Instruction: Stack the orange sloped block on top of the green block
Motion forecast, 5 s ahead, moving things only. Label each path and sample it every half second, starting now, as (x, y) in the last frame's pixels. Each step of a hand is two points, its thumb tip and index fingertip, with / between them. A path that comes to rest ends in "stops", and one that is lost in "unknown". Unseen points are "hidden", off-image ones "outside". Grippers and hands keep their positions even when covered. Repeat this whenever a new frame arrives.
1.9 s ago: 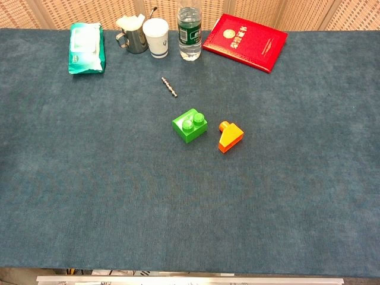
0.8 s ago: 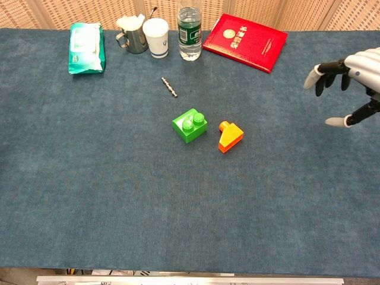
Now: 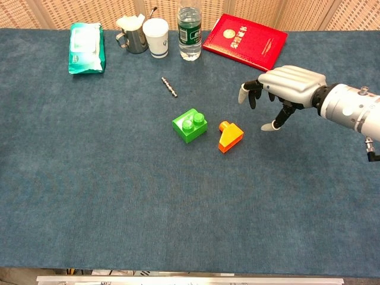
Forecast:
orange sloped block: (230, 136) (230, 136) (230, 136) (231, 140) (234, 155) (233, 156) (230, 162) (229, 167) (229, 168) (229, 168) (231, 163)
white five-fingered robot hand: (262, 128)/(240, 102) (242, 125)/(222, 101) (233, 121)/(215, 100) (230, 125)/(213, 109) (249, 140)/(224, 114) (251, 135)/(226, 111) (241, 151)/(213, 131) (253, 163)/(226, 145) (251, 165)/(226, 150) (246, 166)/(227, 157) (246, 161)/(232, 153)

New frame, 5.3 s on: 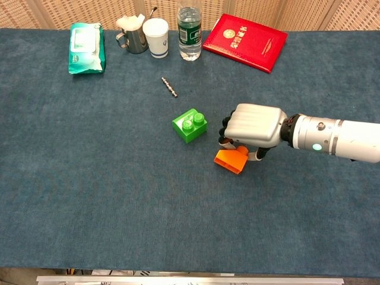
orange sloped block: (232, 160) (252, 128) (261, 113) (256, 108) (249, 114) (251, 115) (251, 115) (251, 115) (251, 115) (252, 114) (247, 112)
white five-fingered robot hand: (246, 157)/(235, 149) (267, 122)/(252, 118) (270, 105)/(259, 102) (263, 100)/(252, 96) (258, 108)/(232, 109) (260, 87)/(230, 83) (282, 104)/(256, 78) (278, 116)/(261, 94) (263, 121)/(249, 103) (256, 119)/(246, 107) (252, 117)/(242, 105)

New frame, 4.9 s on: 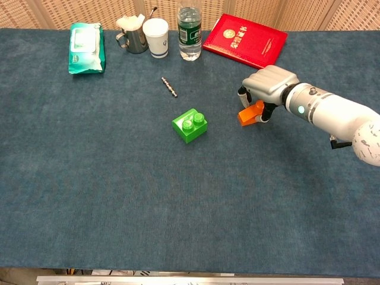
orange sloped block: (252, 114) (227, 103) (200, 105) (196, 111) (197, 115) (198, 116) (196, 116) (194, 116) (194, 118) (195, 121) (197, 123)
white five-fingered robot hand: (256, 119)/(247, 107) (232, 108)/(221, 97) (207, 109)/(194, 99) (202, 114)/(188, 106) (204, 117)/(190, 109) (206, 118)/(192, 110) (203, 119)/(190, 110) (202, 119)/(188, 110) (202, 120)/(188, 111) (203, 123)/(189, 114) (205, 125)/(191, 117)

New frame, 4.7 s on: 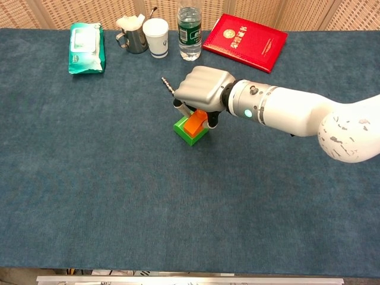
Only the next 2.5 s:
white five-fingered robot hand: (204, 125)/(189, 116) (205, 125)/(191, 117) (213, 120)/(182, 97) (257, 82)/(231, 53) outside outside

